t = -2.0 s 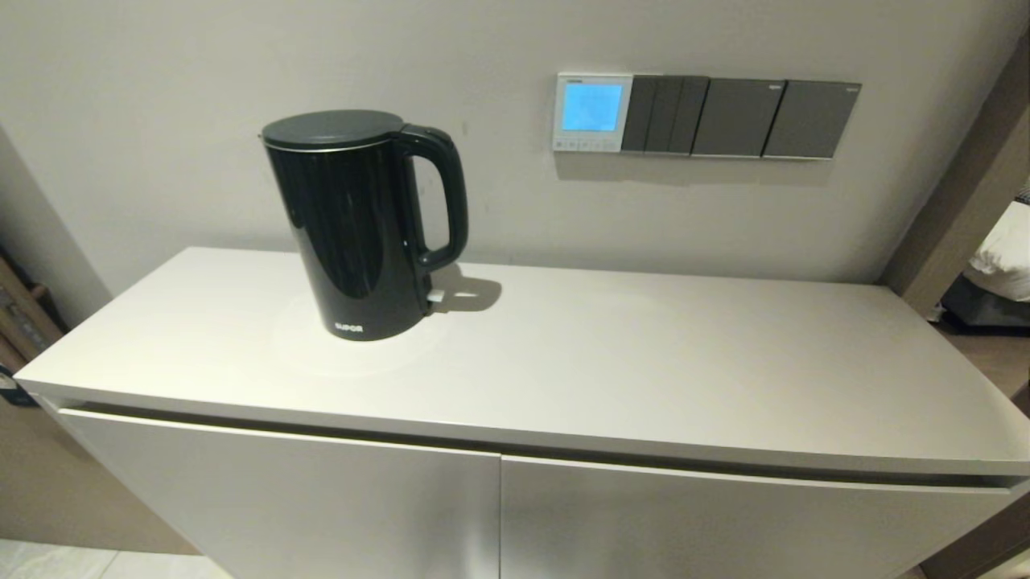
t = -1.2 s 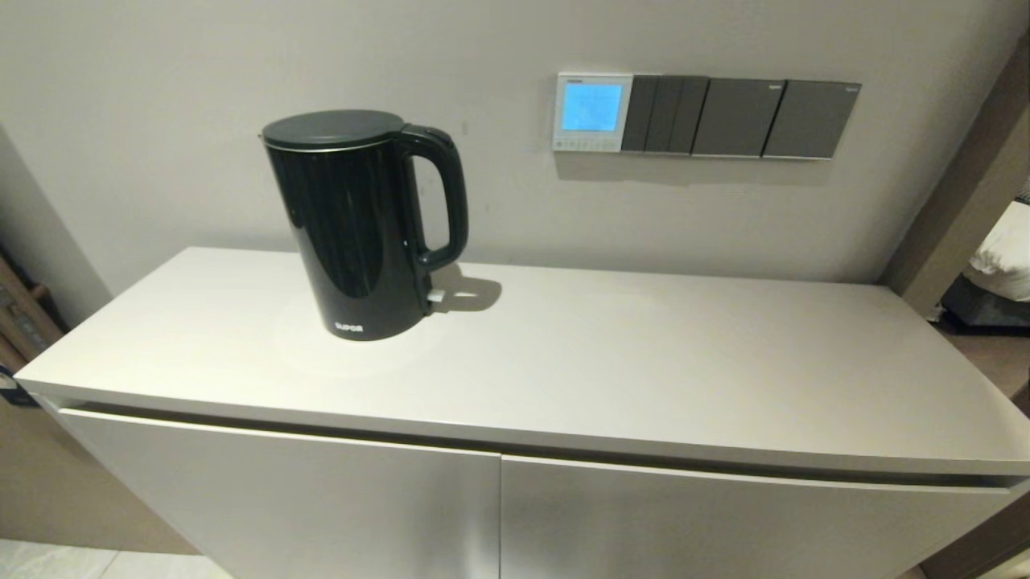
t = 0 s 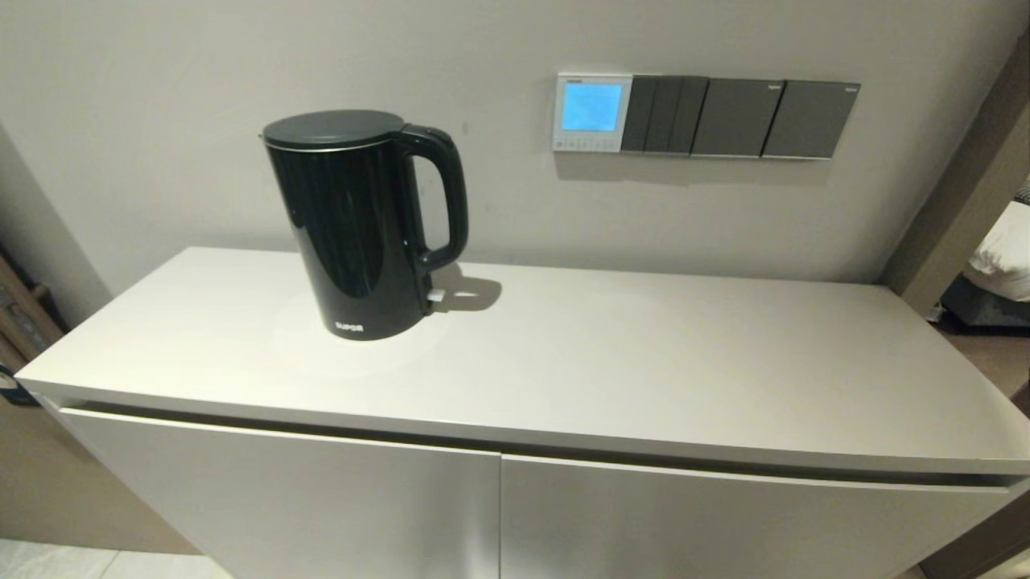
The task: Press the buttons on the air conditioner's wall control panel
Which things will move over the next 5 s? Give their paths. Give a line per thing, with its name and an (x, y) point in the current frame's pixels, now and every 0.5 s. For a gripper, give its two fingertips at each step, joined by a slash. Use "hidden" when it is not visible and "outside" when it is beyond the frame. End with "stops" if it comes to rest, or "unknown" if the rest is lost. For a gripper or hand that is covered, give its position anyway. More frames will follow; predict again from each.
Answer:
robot's right gripper: outside outside (915, 133)/(919, 133) (794, 128)/(798, 128) (692, 148)/(695, 149) (649, 151)/(652, 151) (630, 157)/(633, 157) (626, 161)/(629, 161) (624, 152)/(626, 152) (620, 144)/(622, 144) (616, 146)/(618, 147)

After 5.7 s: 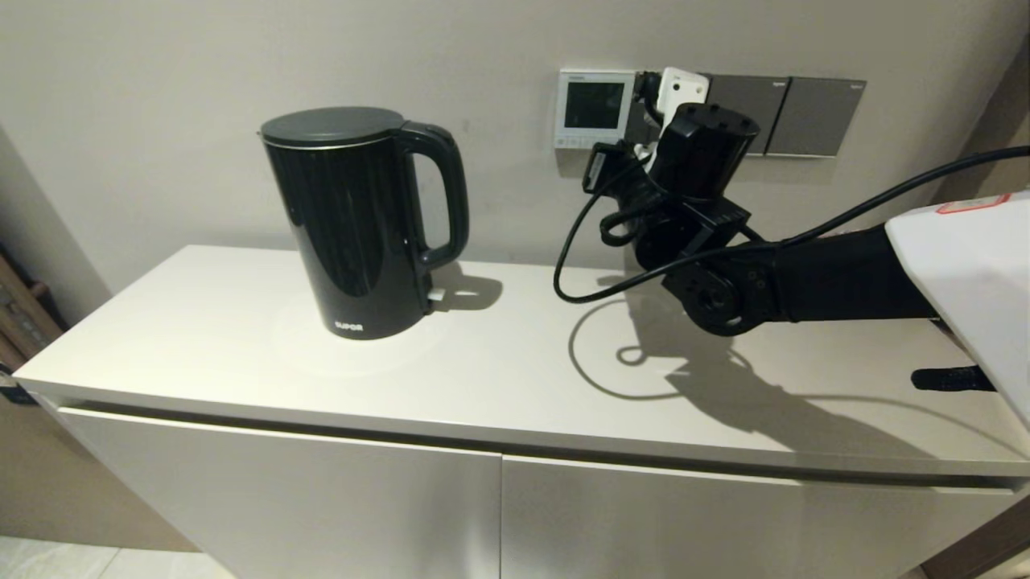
robot's right gripper: (610, 140)/(613, 141) (606, 146)/(608, 147) (601, 143)/(604, 143) (598, 145)/(600, 145) (575, 139)/(578, 139) (568, 134)/(571, 134) (566, 139)/(569, 139) (570, 130)/(573, 130) (572, 136)/(575, 136) stops

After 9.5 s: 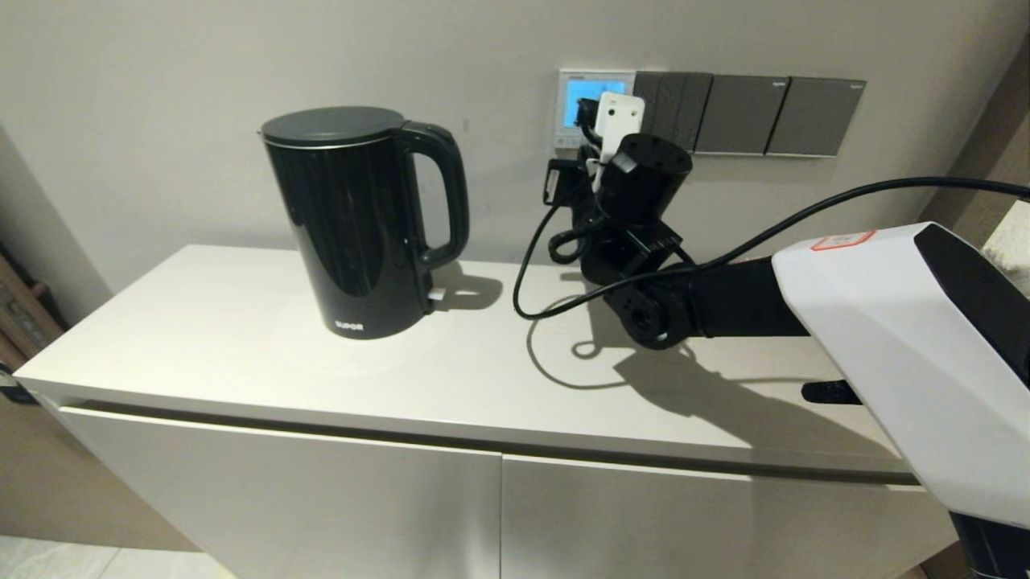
robot's right gripper: (573, 145)/(576, 145) (566, 129)/(568, 129) (619, 95)/(622, 95) (837, 108)/(841, 108) outside outside outside outside outside/(1010, 577) outside outside

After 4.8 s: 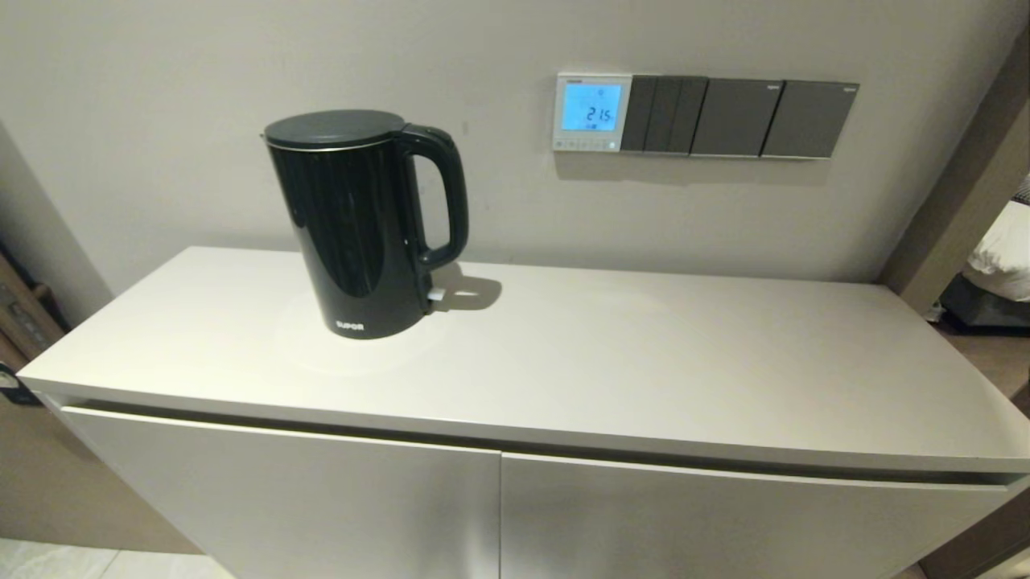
robot's right gripper: outside outside outside outside outside outside outside (988, 176)/(991, 177) (783, 172)/(787, 173) (694, 166)/(696, 166) (641, 172)/(643, 173)

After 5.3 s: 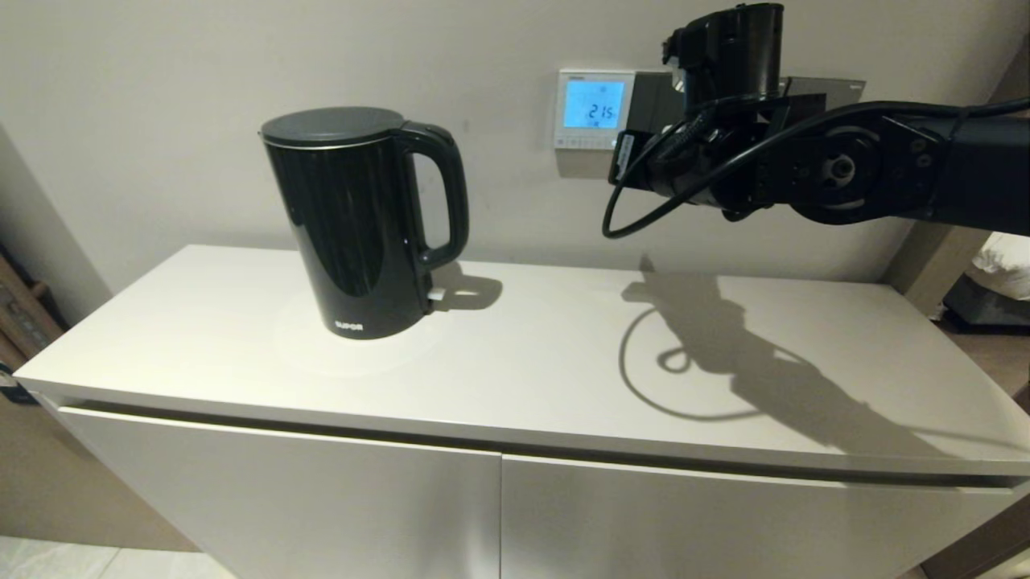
robot's right gripper: (625, 163)/(627, 163) (615, 156)/(618, 156) (603, 143)/(606, 143) (597, 146)/(600, 146) (601, 147)/(603, 147) (601, 150)/(603, 150) (603, 151)/(605, 151) (601, 140)/(604, 140) (599, 143)/(602, 143) (594, 141)/(597, 141) (592, 139)/(595, 139)

